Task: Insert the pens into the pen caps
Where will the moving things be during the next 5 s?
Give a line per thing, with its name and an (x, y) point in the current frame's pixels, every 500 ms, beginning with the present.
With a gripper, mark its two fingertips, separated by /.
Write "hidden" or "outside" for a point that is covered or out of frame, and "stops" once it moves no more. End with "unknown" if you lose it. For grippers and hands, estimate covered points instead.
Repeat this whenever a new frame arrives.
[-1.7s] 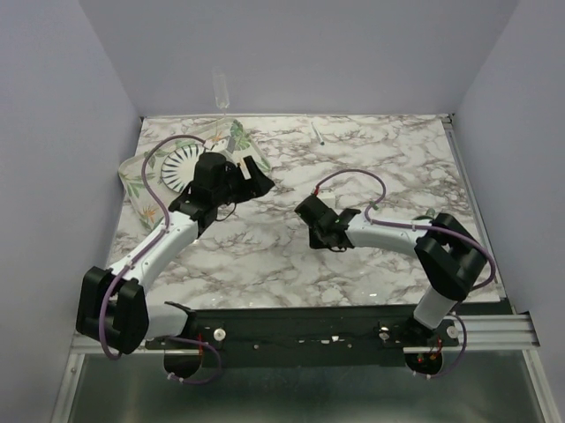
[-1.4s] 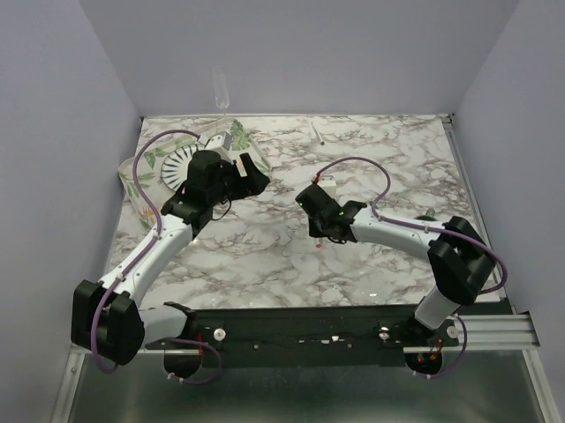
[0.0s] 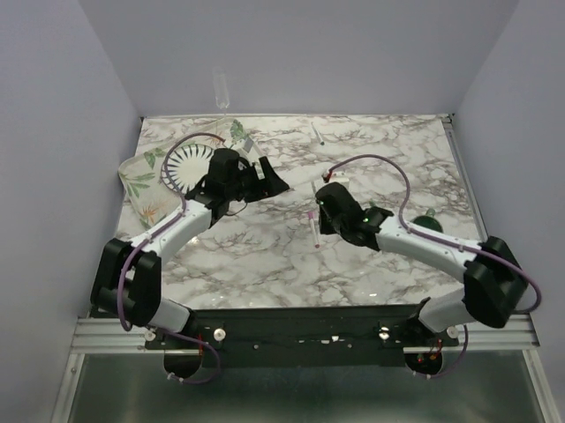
pale green and white pen: (316, 197) (313, 201) (310, 204) (308, 206) (323, 169) hidden hidden hidden hidden hidden hidden
robot's left gripper: (269, 190)/(288, 186) (297, 185)/(310, 182) (314, 185)/(314, 185) (313, 183)/(313, 183) (284, 156)/(301, 148) (245, 169)/(266, 161) (226, 176)/(251, 171) (226, 180)/(251, 176) stops
robot's right gripper: (322, 221)/(322, 221) (309, 218)/(309, 218) (306, 219)/(311, 217) (308, 220)/(310, 220) (314, 202)/(314, 202) (341, 153)/(341, 153) (350, 149)/(350, 149) (357, 161)/(357, 161) (354, 160)/(354, 160) (346, 153)/(346, 153) (347, 136)/(347, 136)

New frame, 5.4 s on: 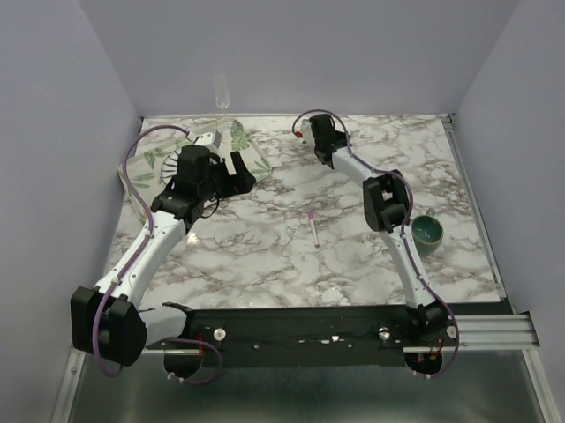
white pen with green tip: (313, 136) (313, 136) hidden (318, 138) hidden (320, 140) hidden hidden hidden (321, 145) hidden
robot's right gripper: (346, 137)/(346, 137) (342, 135)/(342, 135) (346, 146)/(346, 146) (352, 187)/(352, 187) (340, 170)/(340, 170) (359, 144)/(359, 144) (356, 134)/(356, 134) (354, 143)/(354, 143) (357, 153)/(357, 153) (372, 173)/(372, 173) (359, 147)/(359, 147)

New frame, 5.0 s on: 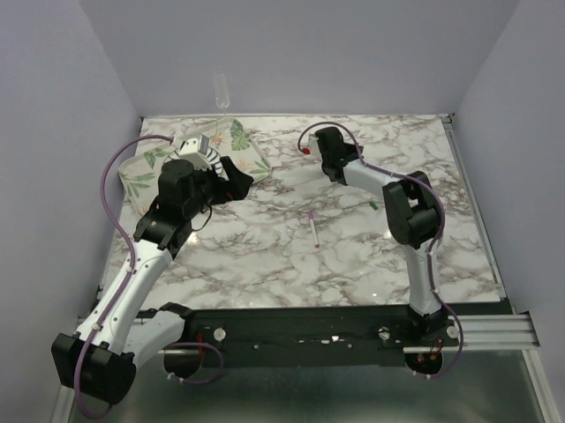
robot's right gripper: (360, 148)/(360, 148) (356, 139)/(356, 139) (357, 146)/(357, 146) (351, 167)/(351, 167) (356, 204)/(356, 204) (328, 243)/(328, 243) (321, 251)/(332, 248) (345, 205)/(355, 208) (354, 193)/(363, 199) (359, 193)/(365, 197) (360, 200)/(361, 201)

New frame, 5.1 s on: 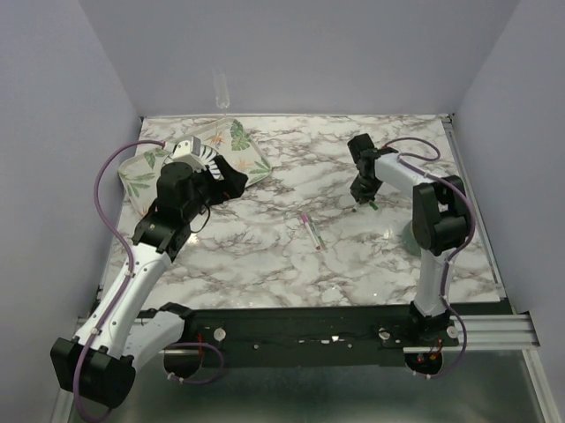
white pen with green tip: (359, 199) (352, 204) (349, 202) (339, 198) (328, 192) (331, 187) stops
robot's left gripper: (220, 181)/(245, 176) (219, 181)/(245, 175) (234, 183)/(257, 180) (287, 201)/(303, 201) (308, 194)/(323, 198) (321, 199)/(332, 203) (327, 203)/(334, 205) (331, 206)/(331, 206) (328, 209)/(328, 209) (327, 209)/(331, 212) (333, 204)/(333, 205)
robot's right gripper: (358, 202)/(359, 203) (350, 210)/(350, 210) (348, 210)/(348, 210) (333, 194)/(333, 194) (327, 199)/(327, 199) (329, 194)/(329, 194) (329, 195)/(329, 195) (328, 192)/(336, 196) (329, 182)/(333, 184) (329, 180)/(329, 180) (324, 184)/(324, 184)

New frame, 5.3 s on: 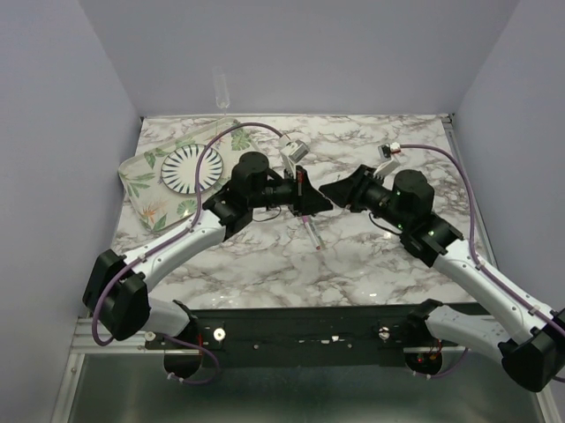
white pen with green tip: (333, 190) (301, 187) (274, 188) (273, 186) (272, 185) (271, 184) (270, 183) stops
green pen cap: hidden hidden (373, 205) (373, 205) (373, 205) (371, 209) (370, 213) stops
robot's left gripper: (332, 204)/(332, 204) (304, 200)/(304, 200) (277, 197)/(277, 197) (275, 197)/(275, 197) (274, 196)/(274, 196) (273, 195)/(273, 195) stops
robot's right gripper: (323, 186)/(330, 187) (342, 185)/(362, 183) (371, 191)/(389, 197) (385, 191)/(388, 194) (378, 203)/(380, 205) (374, 204)/(376, 205) (362, 207)/(365, 208) (360, 202)/(369, 212) (373, 205)/(376, 216) (372, 210)/(374, 220) (372, 216)/(372, 216)

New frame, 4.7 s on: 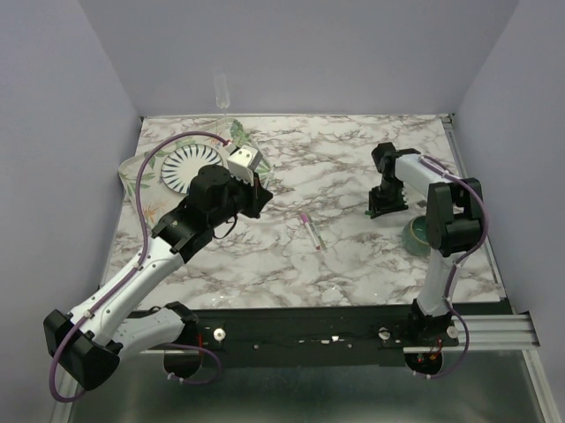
white pen with green tip: (267, 182) (267, 181) (266, 181) (265, 181) (264, 181) (277, 187) (292, 195) (299, 197) (300, 191) (297, 190) (298, 188)
green pen cap: (370, 213) (365, 218) (349, 230) (347, 230) (348, 230) (348, 203) (331, 176) (313, 168) (310, 172) stops
robot's left gripper: (271, 193)/(271, 193) (270, 192)/(270, 192) (270, 192)/(270, 192) (268, 192)/(268, 192) (268, 191)/(268, 191) (278, 197)/(278, 197) (298, 210)/(298, 210) (305, 214)/(305, 214) (303, 209)/(303, 209) (300, 204)/(300, 204) (300, 204)/(300, 204)
robot's right gripper: (372, 212)/(373, 218) (369, 218)/(369, 218) (350, 228)/(352, 230) (349, 229)/(350, 231) (350, 229)/(351, 230) (353, 206)/(354, 207) (335, 165)/(336, 166) (311, 160)/(312, 160) (312, 165)/(313, 165) (308, 170)/(308, 169) (309, 160)/(309, 160)

